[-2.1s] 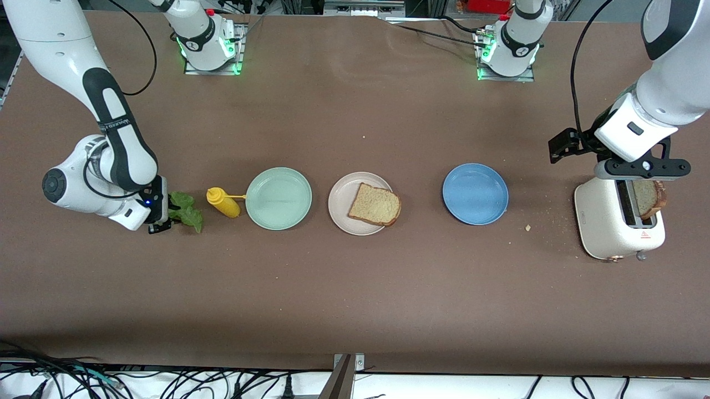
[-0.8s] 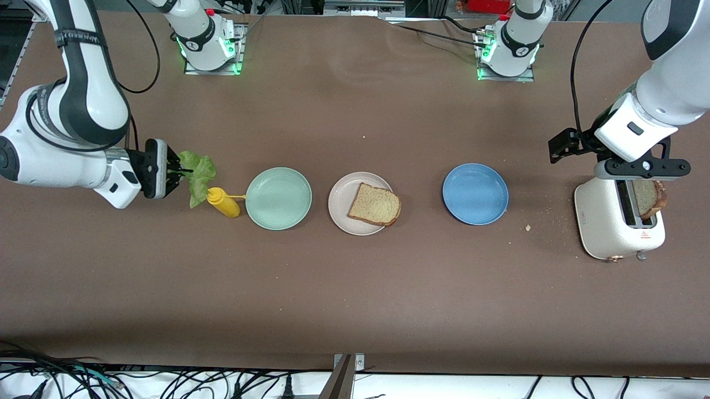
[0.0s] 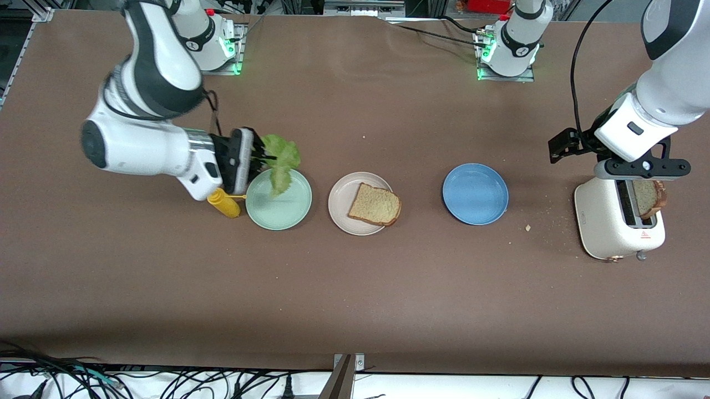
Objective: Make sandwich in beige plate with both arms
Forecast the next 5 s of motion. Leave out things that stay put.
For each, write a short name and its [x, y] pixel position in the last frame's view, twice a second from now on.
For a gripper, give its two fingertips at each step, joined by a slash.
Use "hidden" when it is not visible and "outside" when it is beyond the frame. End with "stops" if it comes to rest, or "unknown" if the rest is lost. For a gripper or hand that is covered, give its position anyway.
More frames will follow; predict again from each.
green lettuce leaf: [281, 162] [309, 178] [338, 195] [366, 211] [375, 210] [368, 212] stops
robot's right gripper: [276, 162]/[276, 160] [331, 184]/[332, 183] [363, 193]/[364, 192] [359, 203]/[360, 202] [370, 203]/[371, 202] [362, 212]/[366, 207] [347, 224]/[360, 200] [267, 211]/[285, 182] [144, 197]/[169, 169] [95, 159]/[133, 142] [85, 131]/[129, 120]

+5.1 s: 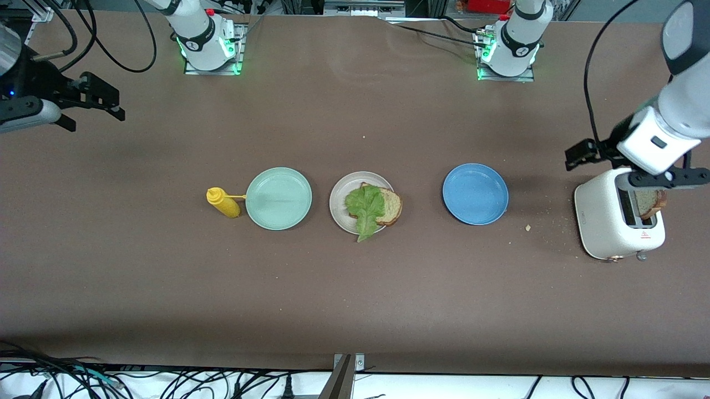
slice of bread: [648, 198] [648, 198] [647, 196] [646, 195] [650, 194] [647, 188] [551, 185] [462, 174] [397, 184] [366, 197] [363, 200]
robot's left gripper: [569, 167]/[611, 165] [618, 199]/[656, 191] [643, 202]/[682, 197] [634, 195]/[655, 193] [653, 191]/[658, 190] [657, 180]/[661, 180] [551, 175]/[554, 175] [468, 168]/[470, 168] [403, 179]/[405, 180] [377, 196]/[378, 197] [374, 197]/[375, 198]
robot's right gripper: [76, 126]/[121, 117] [76, 130]/[121, 124] [63, 130]/[109, 127] [51, 126]/[98, 124] [43, 122]/[92, 120] [39, 127]/[88, 126] stops

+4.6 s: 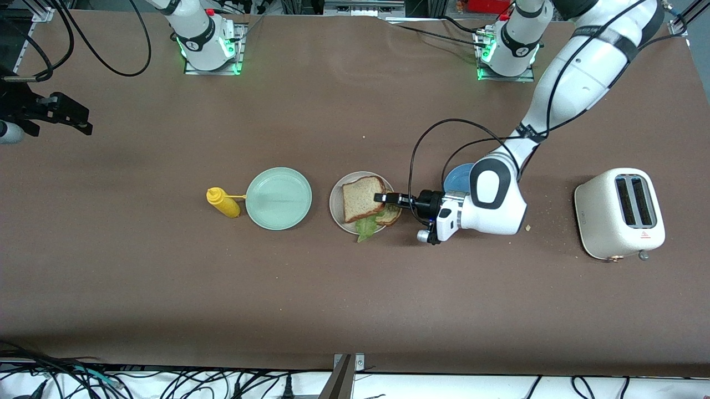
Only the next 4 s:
robot's left gripper: [375, 196]/[376, 197] [375, 198]/[377, 199] [391, 203]/[400, 210] [421, 204]/[435, 218] [475, 200]/[497, 217] [495, 177]/[531, 189] [553, 160]/[596, 167] [569, 139]/[613, 144] [579, 142]/[623, 145]

